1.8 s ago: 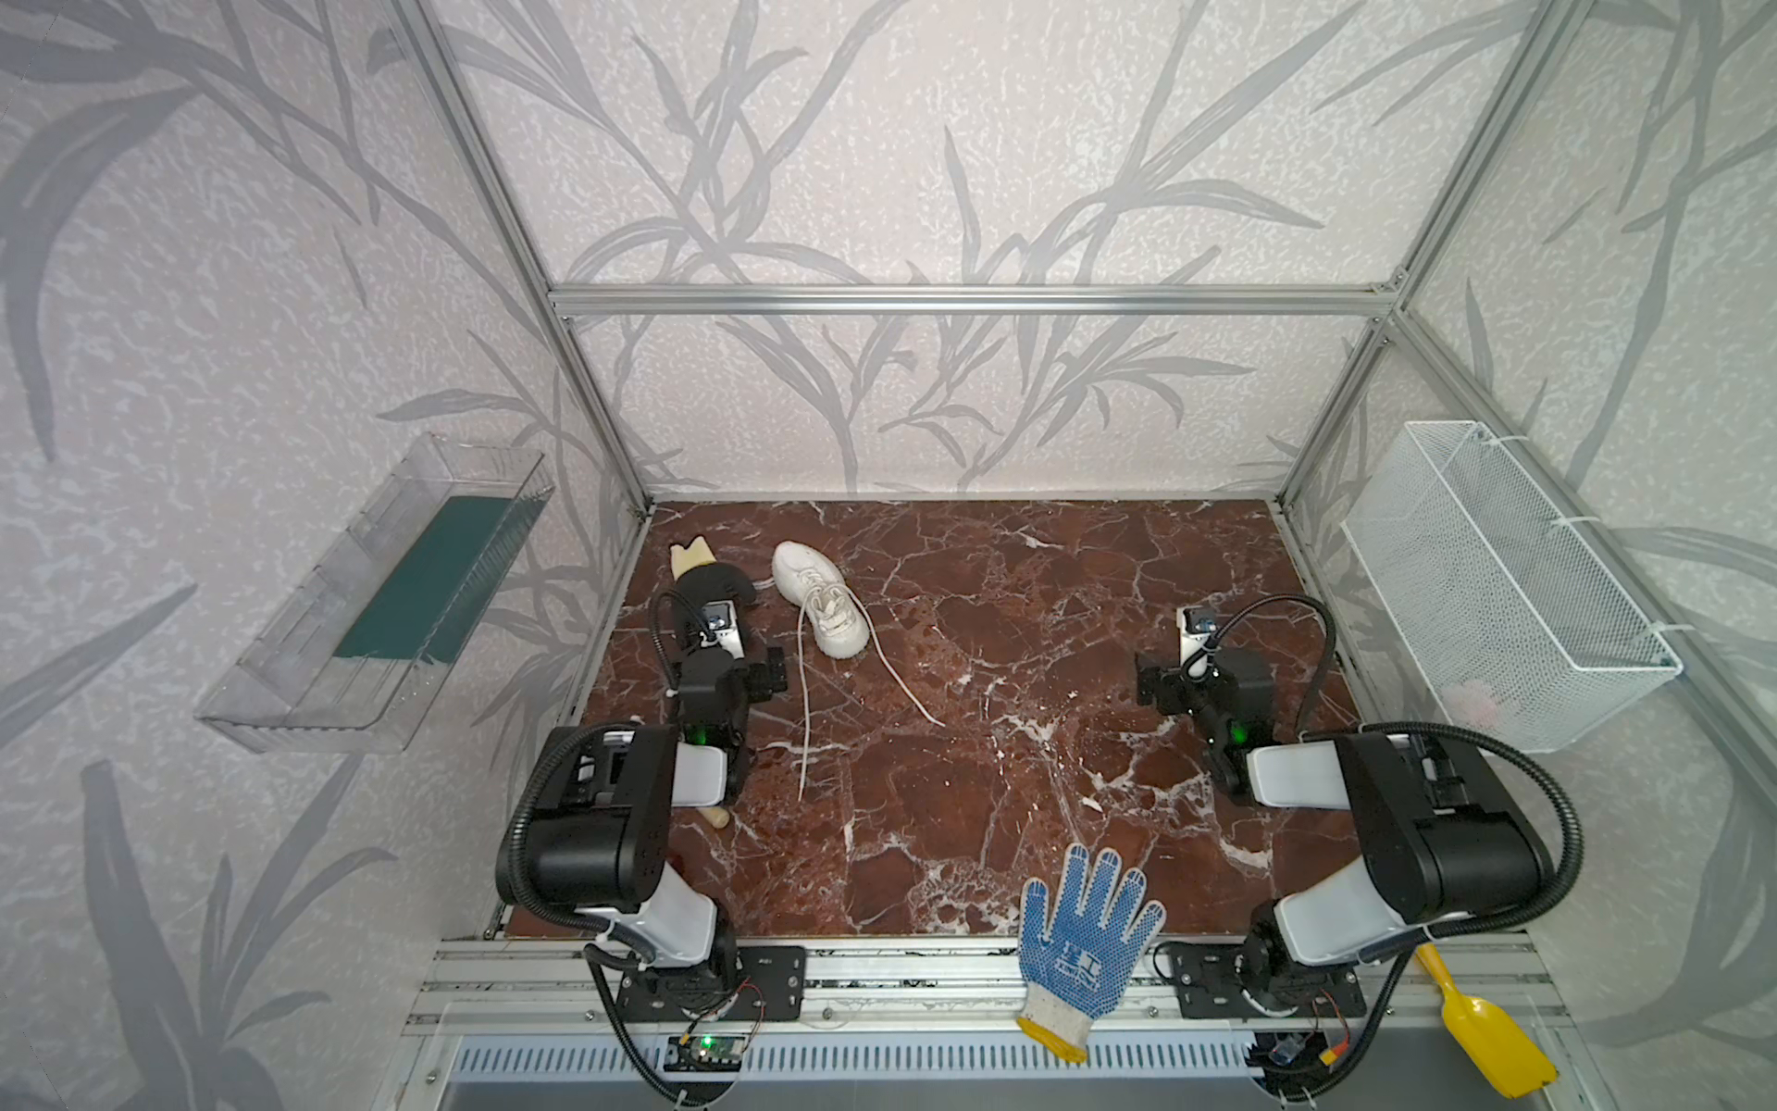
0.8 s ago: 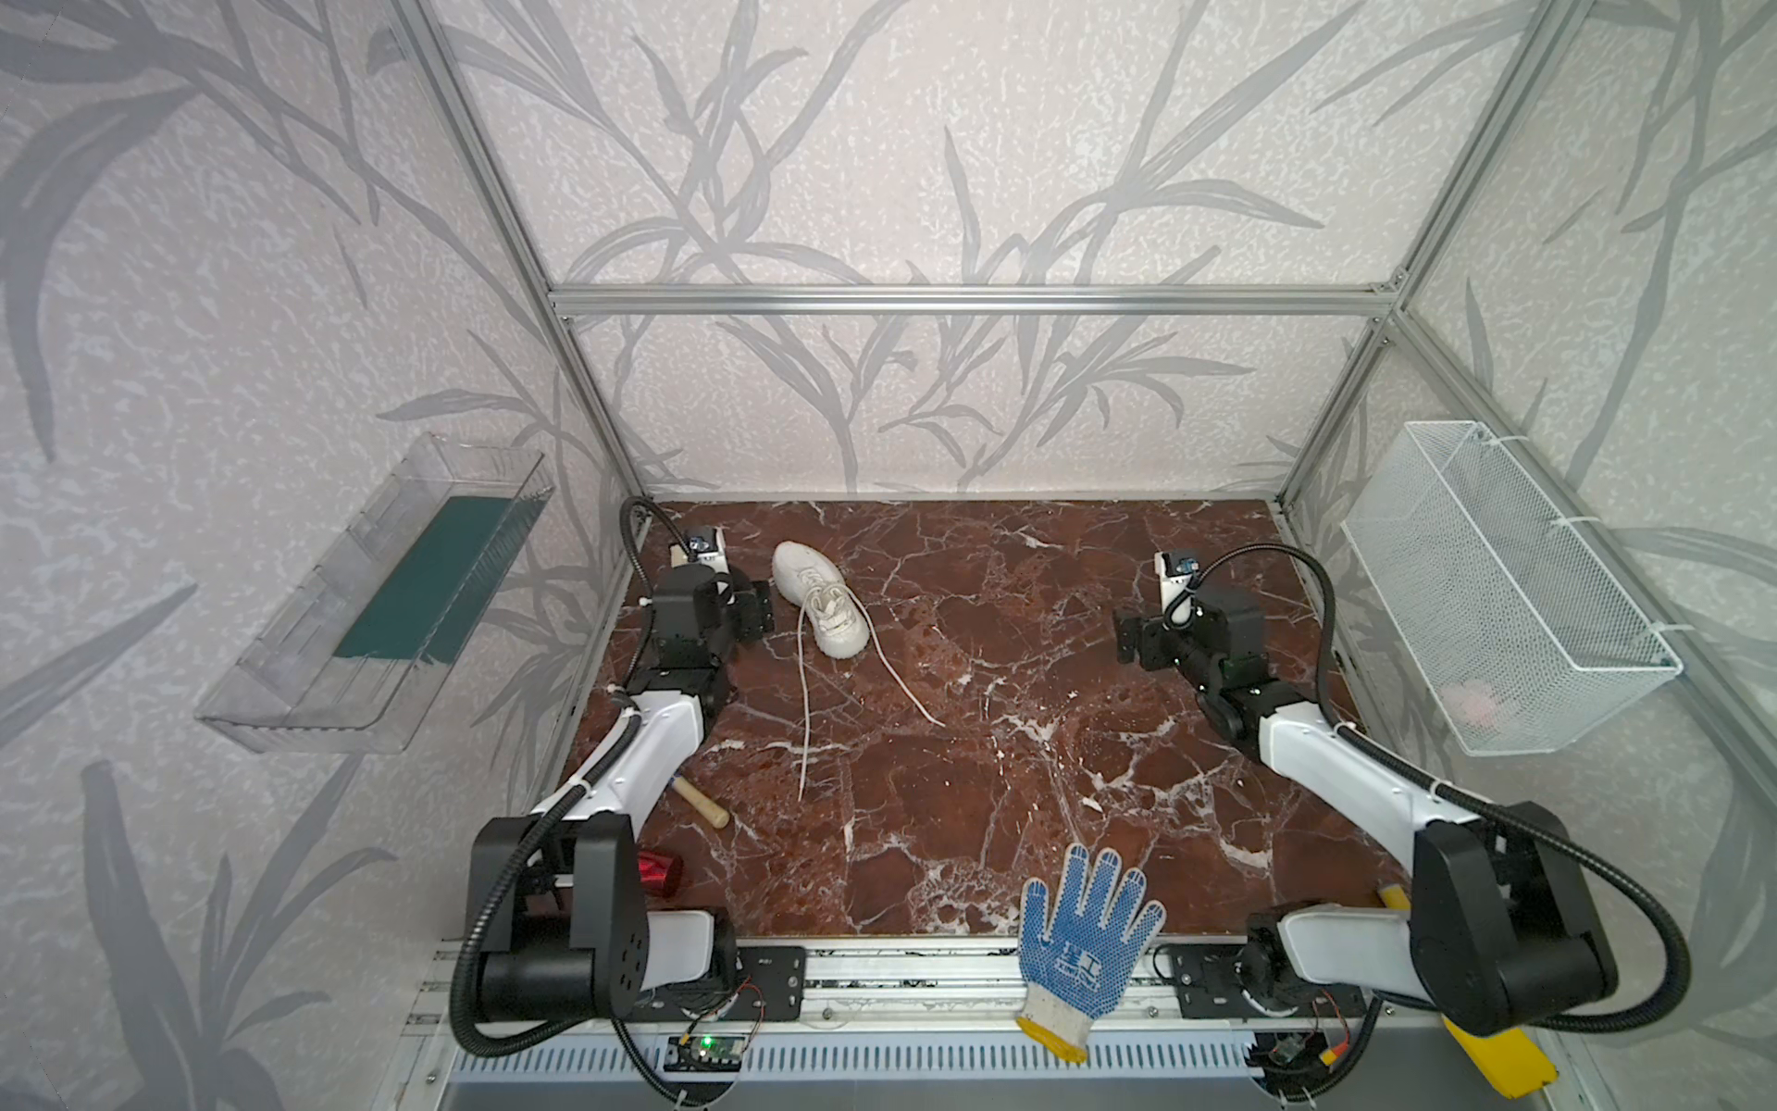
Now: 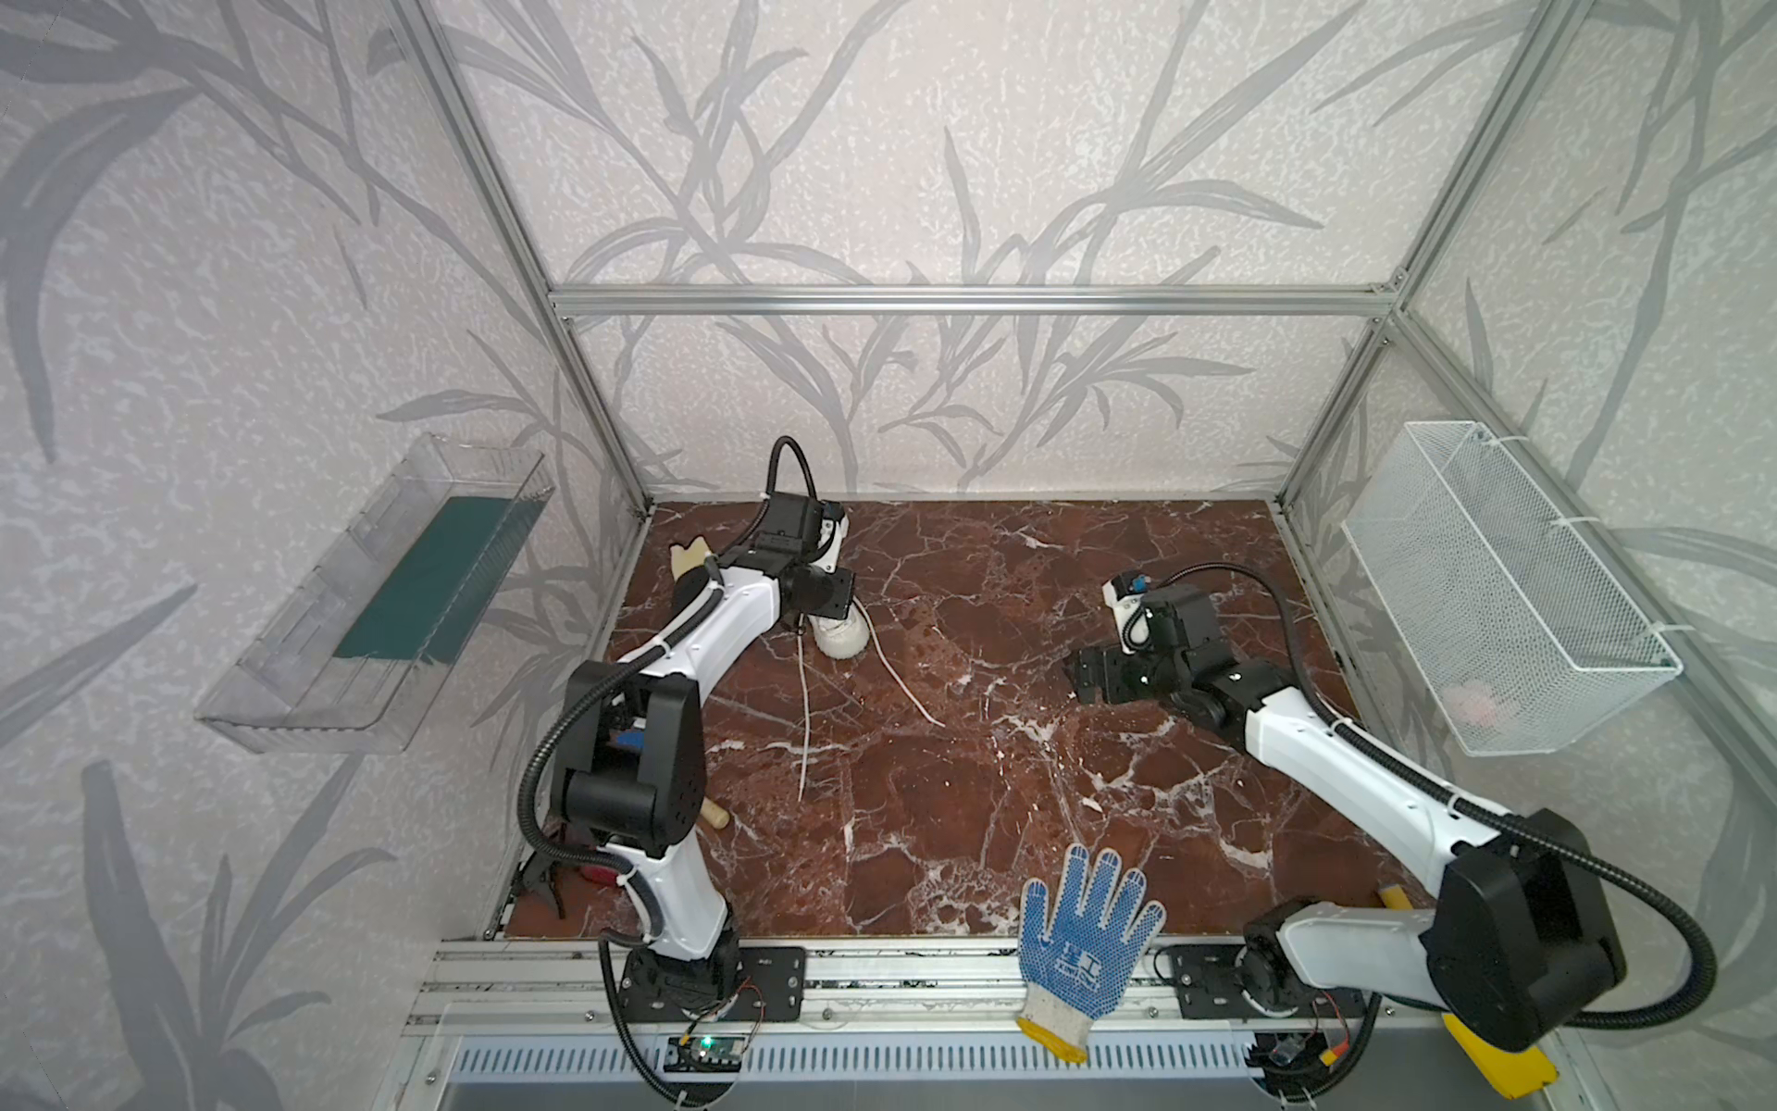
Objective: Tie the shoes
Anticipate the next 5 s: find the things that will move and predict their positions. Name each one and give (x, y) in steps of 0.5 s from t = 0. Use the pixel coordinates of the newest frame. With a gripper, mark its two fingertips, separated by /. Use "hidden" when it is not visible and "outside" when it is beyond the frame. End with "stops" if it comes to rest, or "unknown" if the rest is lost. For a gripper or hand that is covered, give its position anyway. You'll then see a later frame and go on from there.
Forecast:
white sneaker: (819, 597) (819, 597) (825, 603) (866, 637) (877, 694) (877, 694) (877, 694) (897, 692) (926, 693) (944, 694) (944, 694)
white shoelace: (805, 697) (805, 697) (805, 697) (803, 712) (800, 728) (800, 728) (800, 728) (809, 725) (826, 725) stops
white shoelace: (888, 664) (888, 664) (888, 664) (928, 713) (961, 769) (961, 769) (961, 769) (972, 774) (989, 783) stops
robot's left gripper: (827, 591)/(851, 596) (845, 597)/(852, 599) (858, 607)/(858, 607) (896, 645)/(896, 645) (886, 701)/(897, 710) (827, 665)/(844, 666) (839, 705)/(847, 703) (870, 699)/(877, 698) (912, 701)/(918, 699) (902, 701)/(913, 698) (905, 736)/(916, 733)
robot's right gripper: (1066, 665)/(1127, 655) (1066, 668)/(1127, 660) (1066, 671)/(1127, 665) (1066, 670)/(1127, 666) (1061, 677)/(1122, 674) (1060, 678)/(1121, 675) (1059, 677)/(1119, 674) (1058, 678)/(1119, 675) (1055, 682)/(1115, 680) stops

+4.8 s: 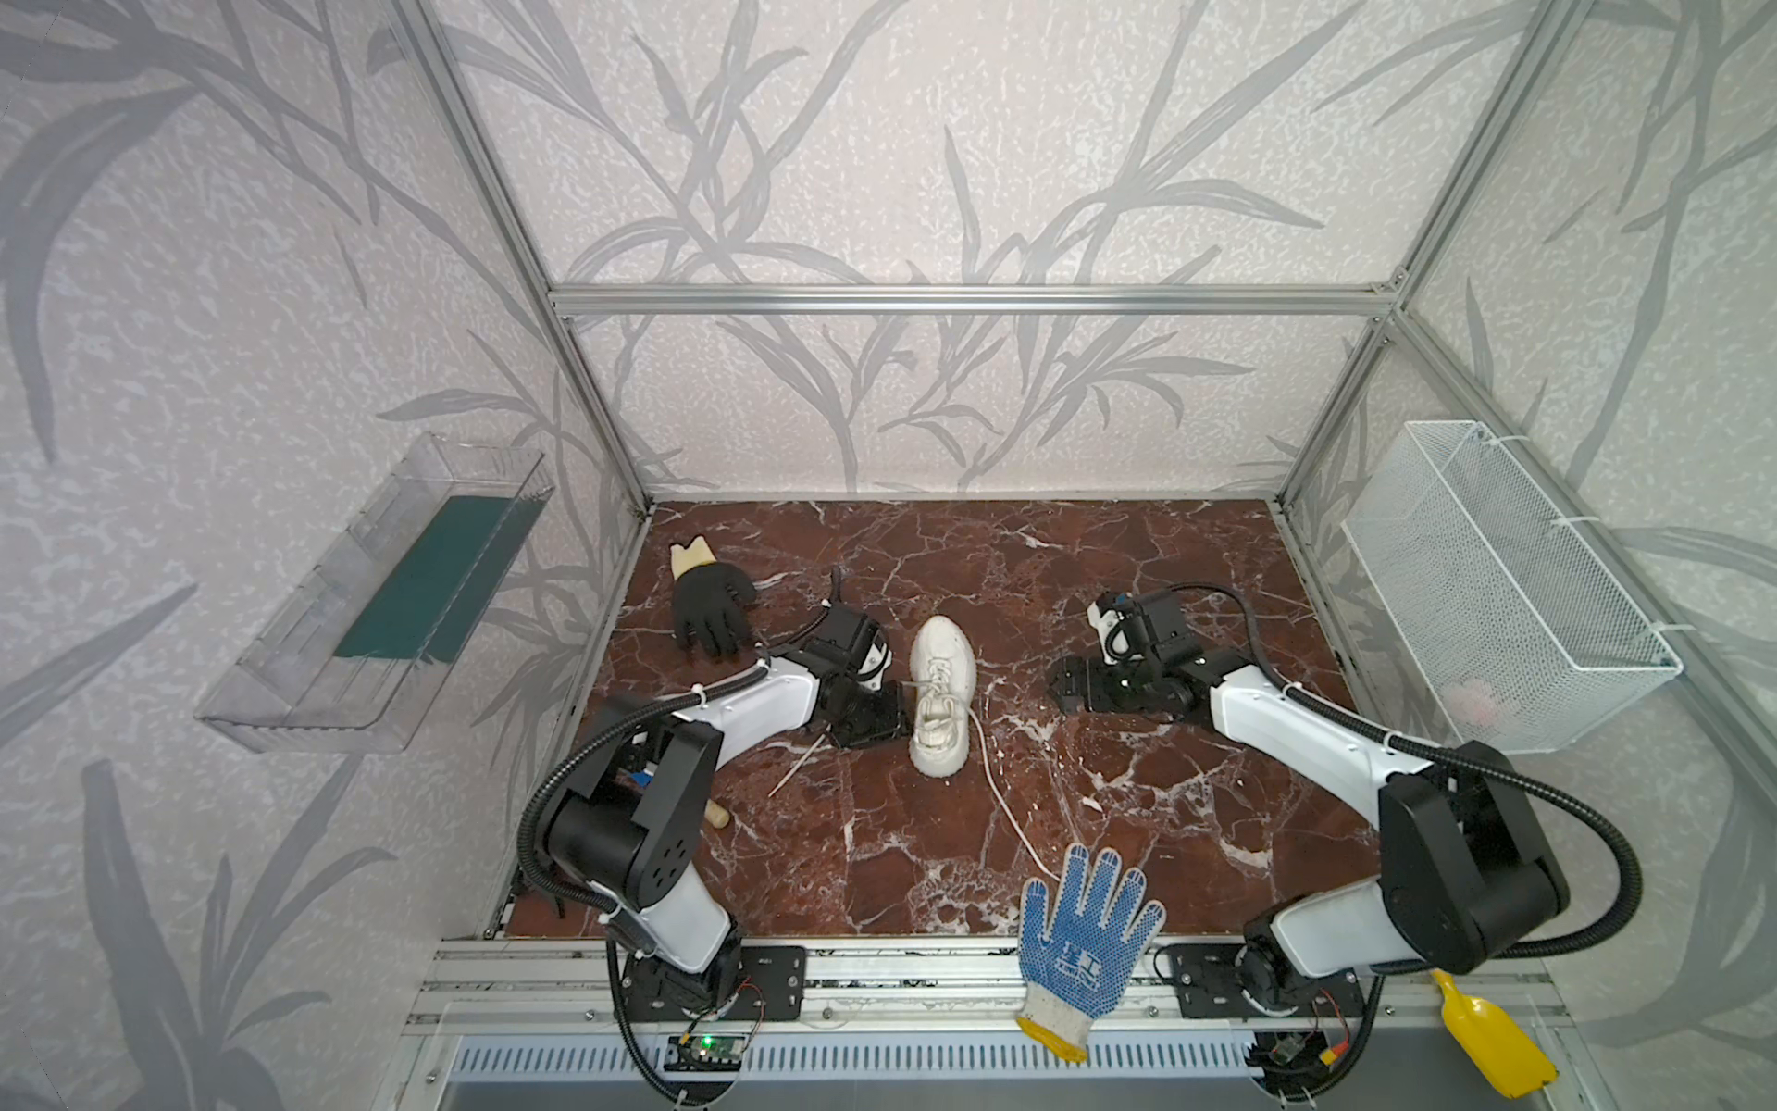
white shoelace: (1000, 789) (1000, 789) (1000, 789) (1000, 789) (1000, 789) (1011, 769) (1026, 713) (1025, 655) (1027, 628) stops
robot's left gripper: (902, 737)/(913, 734) (905, 736)/(916, 733) (829, 695)/(840, 690) (809, 701)/(820, 695) (809, 702)/(820, 697) (809, 705)/(820, 699) (808, 707)/(819, 701) (809, 718)/(821, 713) (815, 726)/(829, 721) (821, 724)/(822, 724) (831, 713)/(835, 712)
robot's right gripper: (1048, 689)/(1107, 689) (1047, 708)/(1104, 705) (1035, 791)/(1074, 772) (1029, 842)/(1049, 827) (1022, 846)/(1035, 837) (1036, 819)/(1037, 818) (1058, 697)/(1059, 696) (1062, 629)/(1062, 629) (1072, 606)/(1072, 606) (1066, 581)/(1067, 581) (1054, 593)/(1055, 592)

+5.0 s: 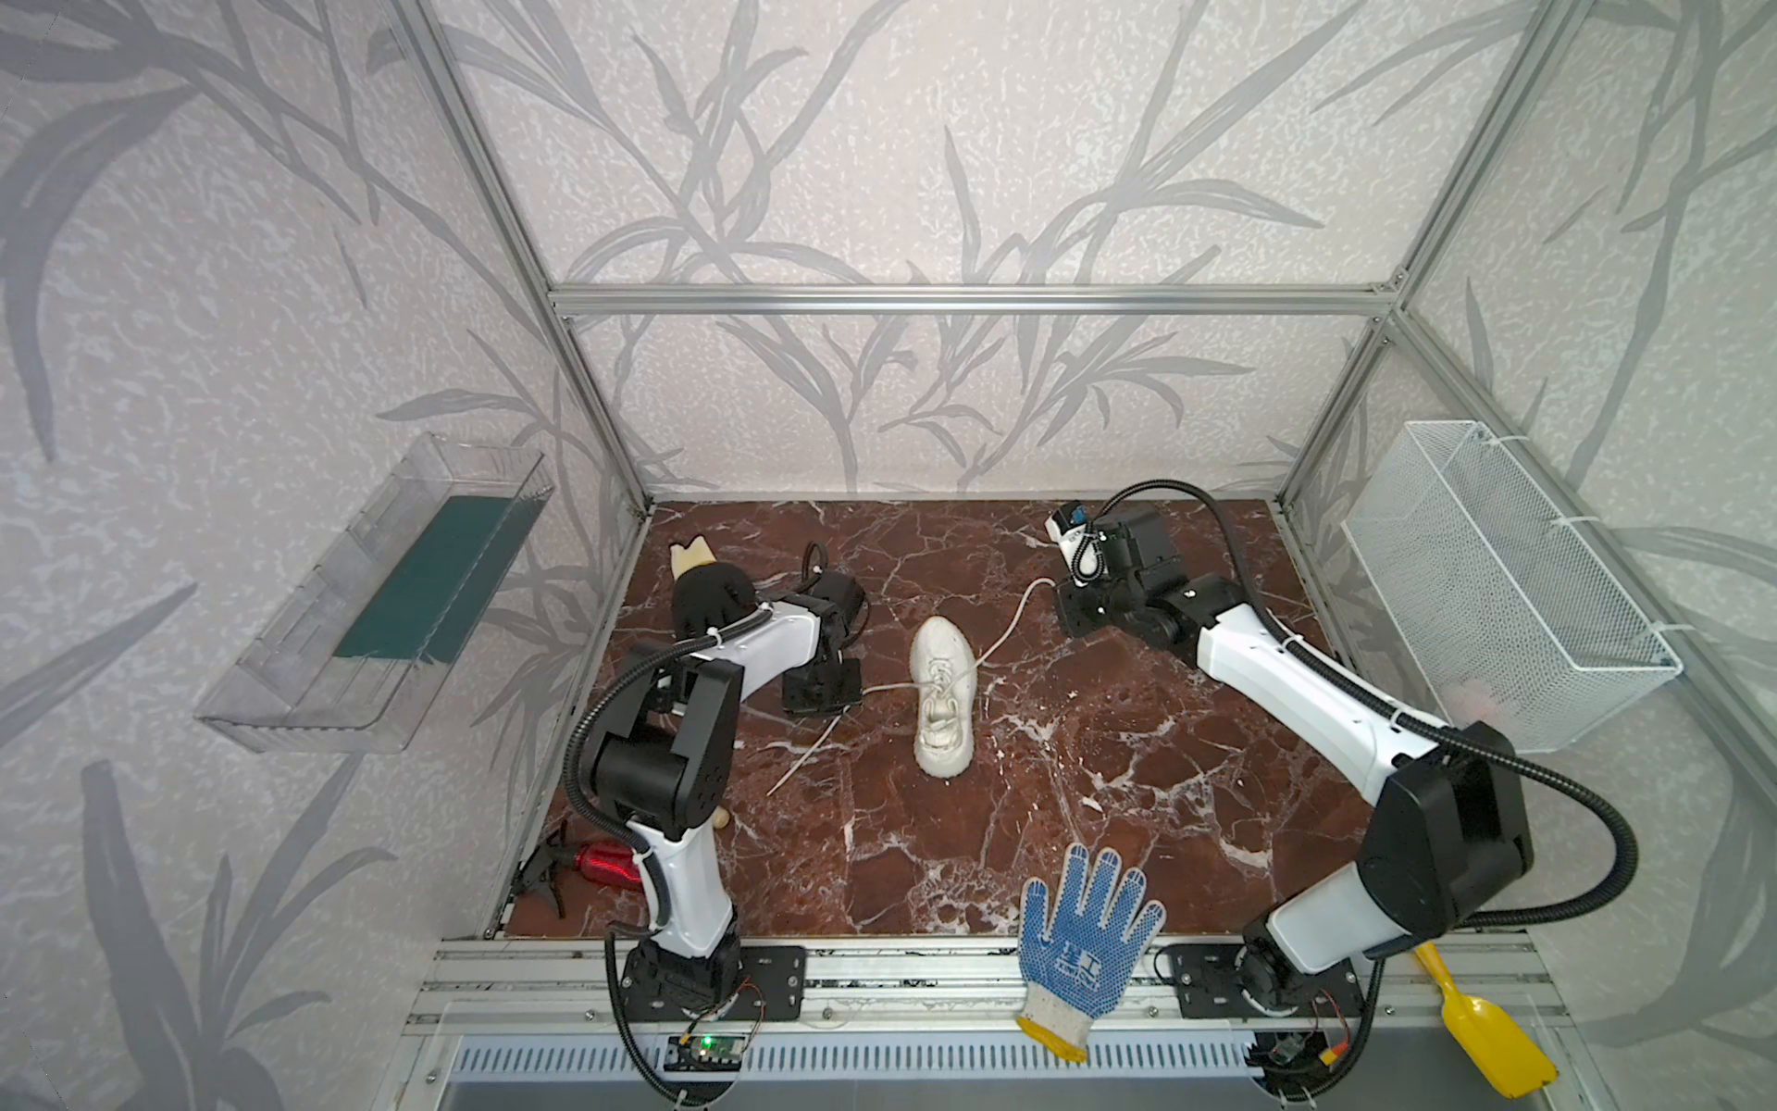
white shoelace: (836, 725) (836, 725) (841, 722) (854, 671) (871, 624) (865, 627) (835, 641) (837, 676) (839, 705) stops
white shoelace: (1025, 614) (1025, 630) (1025, 639) (1022, 639) (1019, 613) (1030, 620) (1046, 630) (1038, 626) (995, 605) (928, 606) (927, 619)
robot's left gripper: (830, 715)/(832, 714) (824, 720)/(841, 720) (841, 724)/(841, 724) (849, 645)/(849, 645) (859, 617)/(859, 617) (847, 611)/(847, 611) (800, 632)/(800, 632) (790, 686)/(790, 686) (796, 724)/(796, 724) stops
robot's right gripper: (1055, 592)/(1056, 592) (1051, 619)/(1052, 619) (1052, 628)/(1053, 627) (1058, 649)/(1059, 649) (1046, 606)/(1047, 605) (1071, 602)/(1072, 601) (1119, 600)/(1120, 600) (1110, 609)/(1111, 608) (1036, 565)/(1036, 565) (914, 579)/(914, 578) (923, 577)/(924, 577)

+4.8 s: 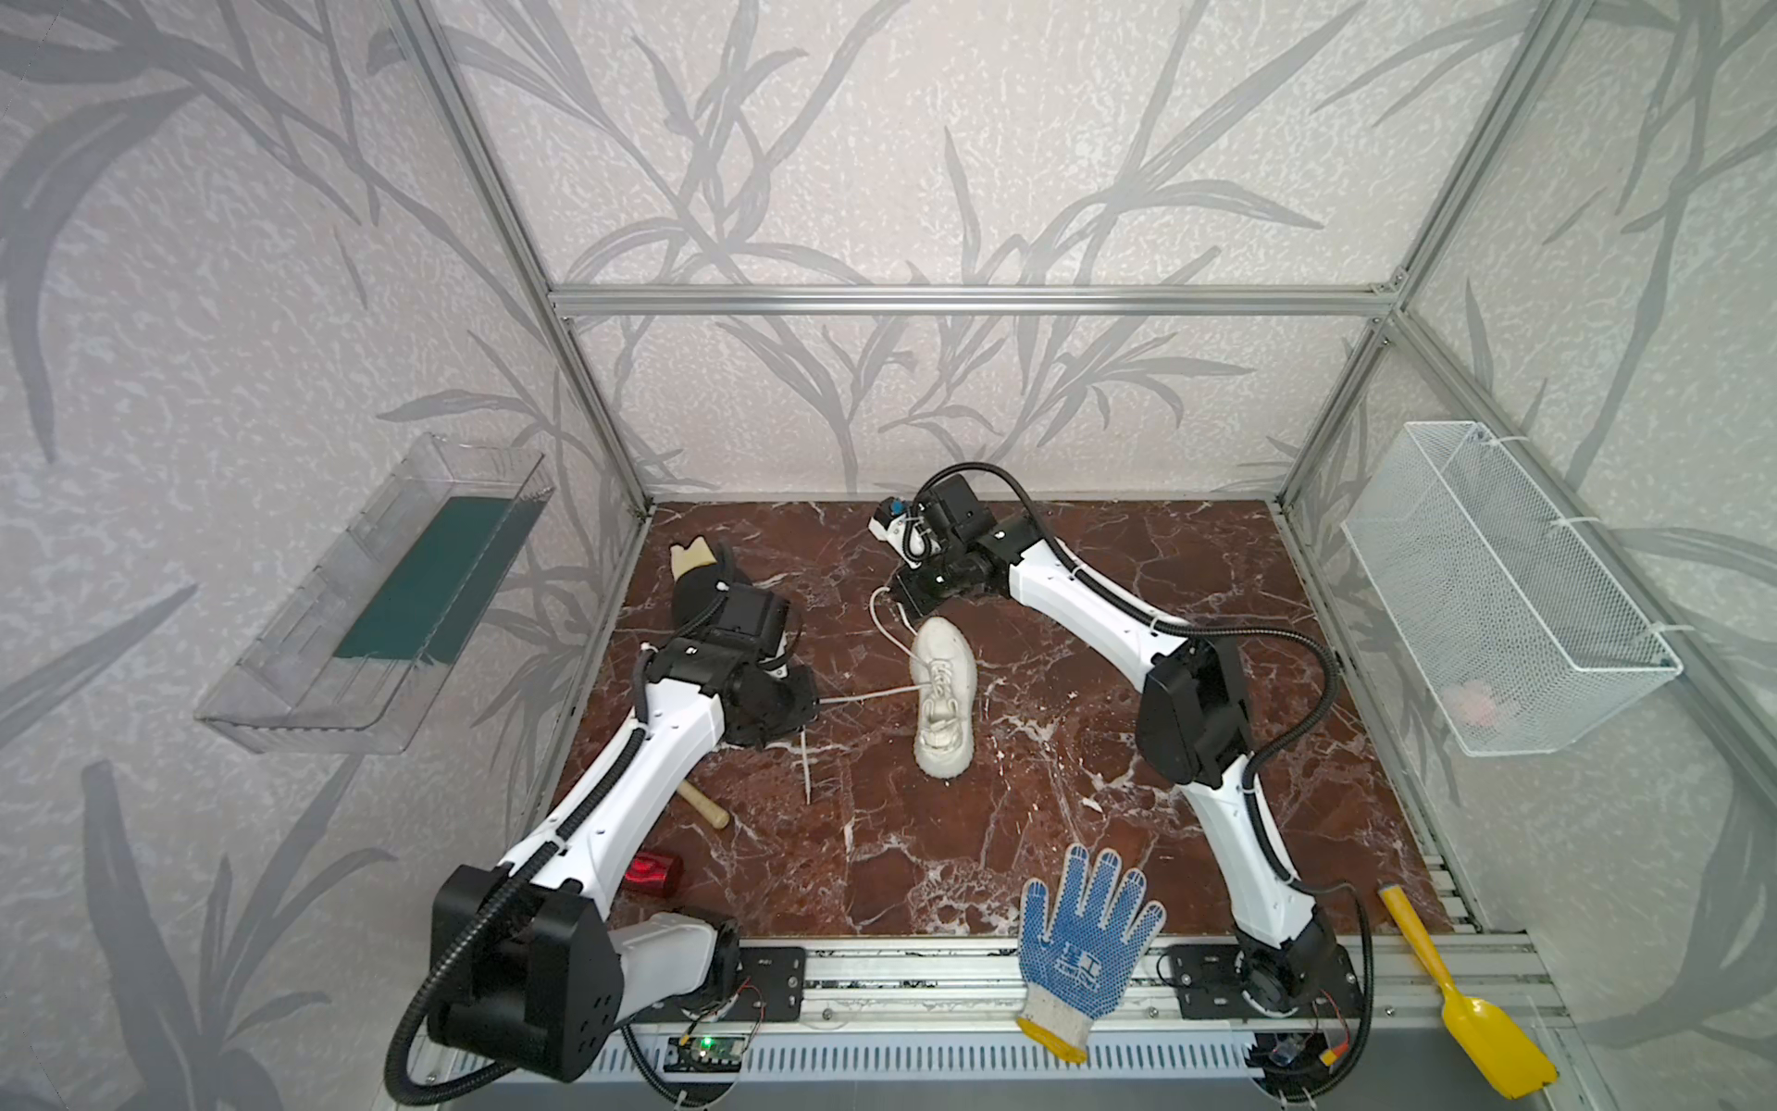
white shoelace: (841, 703) (829, 699) (820, 704) (820, 706) (824, 705) (825, 705) (840, 684) (859, 656) (909, 625) (984, 641) (991, 638)
white shoelace: (891, 619) (998, 619) (1048, 629) (1050, 636) (994, 605) (911, 613) (887, 626) (879, 638) stops
robot's left gripper: (803, 718)/(803, 718) (780, 710)/(780, 710) (767, 712)/(767, 712) (769, 726)/(769, 726) (785, 718)/(785, 718) (785, 717)/(785, 717) (789, 701)/(789, 701) (826, 635)/(826, 635) (932, 553)/(932, 553) (1001, 605)/(1001, 605) (948, 584)/(948, 584)
robot's right gripper: (892, 593)/(893, 593) (1076, 551)/(1077, 551) (1139, 585)/(1140, 585) (1144, 608)/(1145, 608) (1033, 587)/(1034, 586) (904, 590)/(905, 590) (847, 610)/(869, 606) (918, 584)/(956, 581) (1076, 594)/(1119, 599) (1111, 604)/(1158, 609) (1109, 610)/(1156, 616)

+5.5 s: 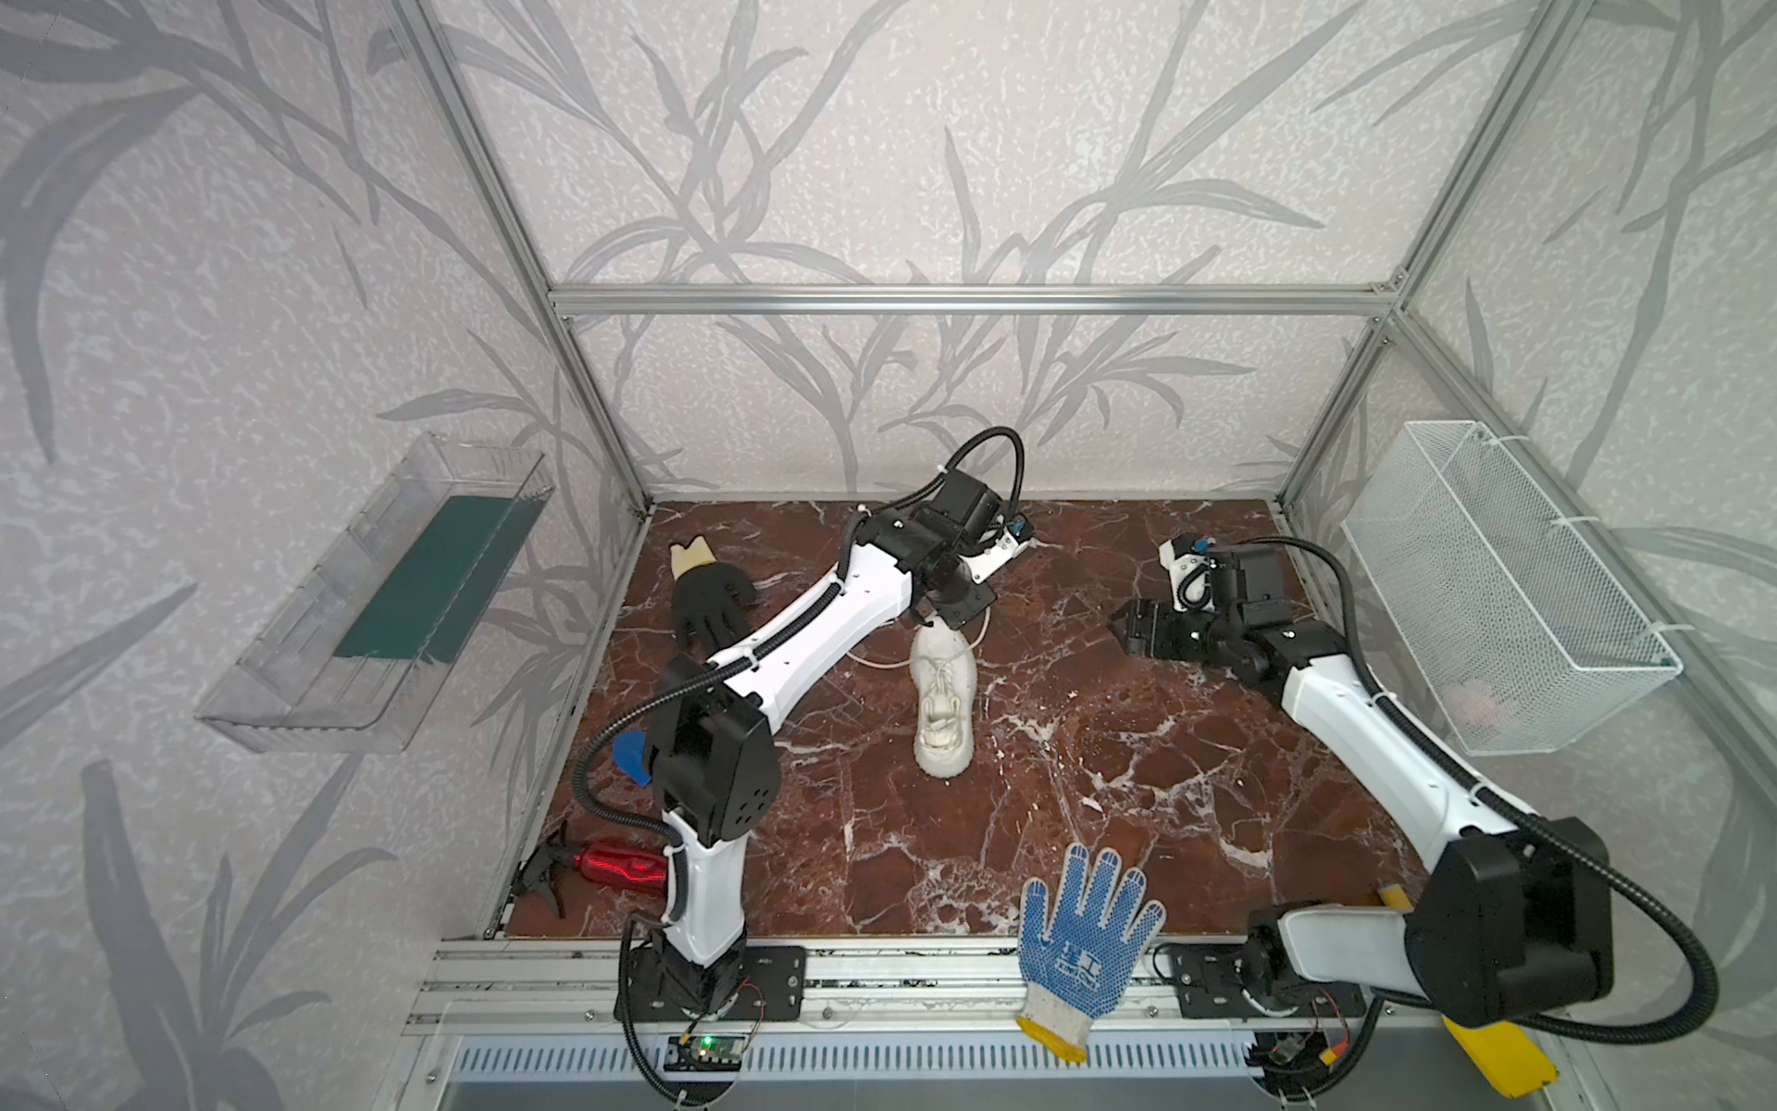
white shoelace: (980, 630) (1002, 642) (1008, 669) (1008, 669) (1008, 669) (1008, 670) (1008, 671) (1008, 672) (1005, 675) (1014, 677) (1027, 687)
robot's left gripper: (966, 593)/(966, 593) (1009, 611)/(1009, 612) (1011, 583)/(1022, 623) (1003, 580)/(1013, 602) (965, 631)/(973, 651) (960, 656)/(966, 669) (962, 666)/(962, 666) (960, 665)/(960, 665) (958, 658)/(958, 658) (940, 659)/(940, 659) (930, 654)/(930, 654)
robot's right gripper: (1111, 622)/(1157, 627) (1128, 641)/(1177, 645) (1123, 650)/(1173, 656) (1095, 644)/(1140, 650) (1060, 633)/(1102, 640) (1039, 630)/(1079, 638) (1009, 645)/(1024, 648) (1007, 663)/(1008, 663) (1007, 670)/(1008, 670) (1043, 660)/(1044, 660) (1079, 651)/(1094, 655)

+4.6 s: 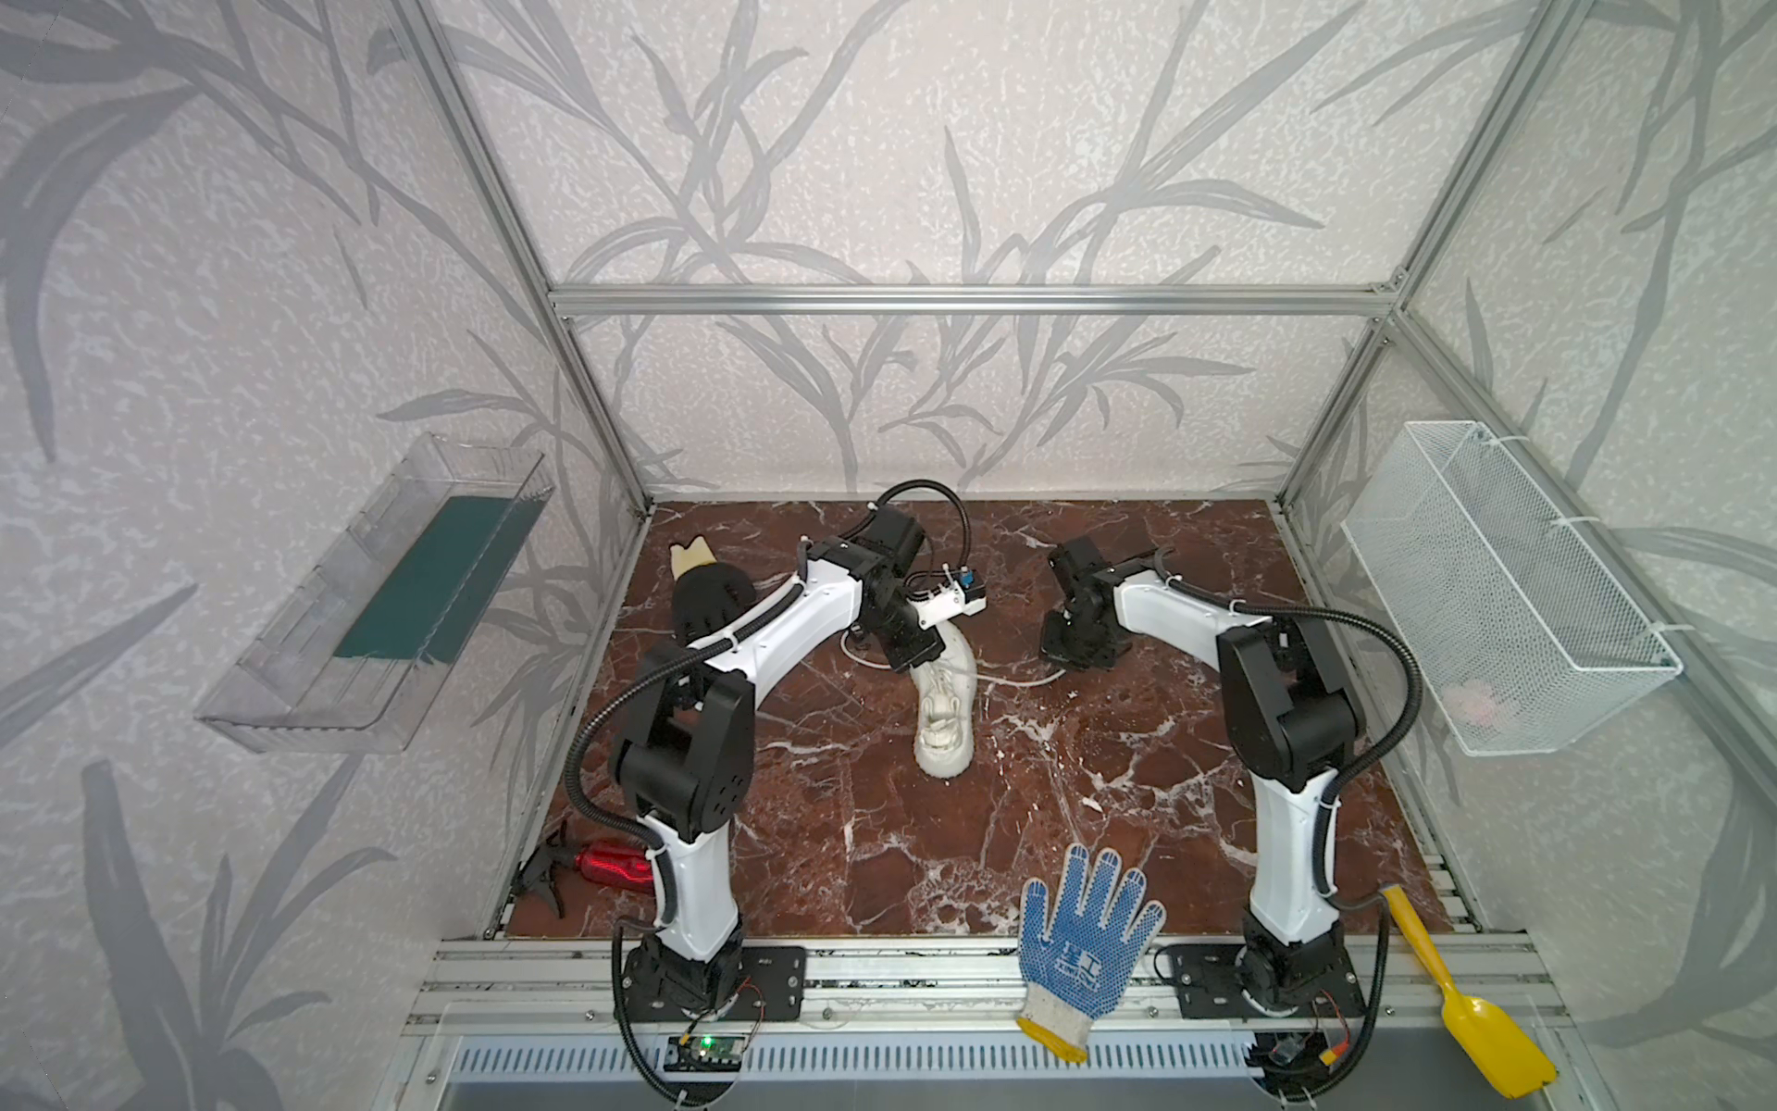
white shoelace: (1016, 678) (1030, 689) (1027, 689) (1027, 689) (1024, 705) (1025, 722) (1027, 725) (1030, 728) (1026, 728) (1011, 708) (994, 683)
robot's left gripper: (936, 656)/(936, 656) (930, 652)/(930, 652) (922, 642)/(929, 652) (911, 624)/(923, 636) (909, 625)/(922, 639) (906, 634)/(921, 649) (905, 636)/(920, 650) (904, 639)/(918, 653) (902, 651)/(916, 664) (922, 673)/(933, 681) (932, 671)/(943, 676)
robot's right gripper: (1058, 663)/(1059, 664) (1074, 650)/(1094, 654) (1045, 648)/(1071, 647) (1037, 661)/(1062, 662) (1057, 706)/(1089, 708) (1064, 747)/(1097, 732) (1077, 744)/(1098, 731) (1085, 751)/(1101, 740) (1086, 751)/(1087, 751) (1048, 717)/(1048, 718) (994, 655)/(994, 656)

